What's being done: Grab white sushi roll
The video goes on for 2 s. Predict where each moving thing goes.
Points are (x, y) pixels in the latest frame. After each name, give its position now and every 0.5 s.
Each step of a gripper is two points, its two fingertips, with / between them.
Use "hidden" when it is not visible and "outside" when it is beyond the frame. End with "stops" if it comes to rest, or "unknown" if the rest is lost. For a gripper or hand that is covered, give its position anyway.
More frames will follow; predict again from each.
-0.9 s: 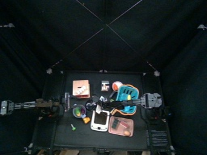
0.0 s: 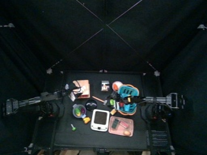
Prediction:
right gripper: (107, 98)/(107, 105) (113, 100)/(113, 108) stops

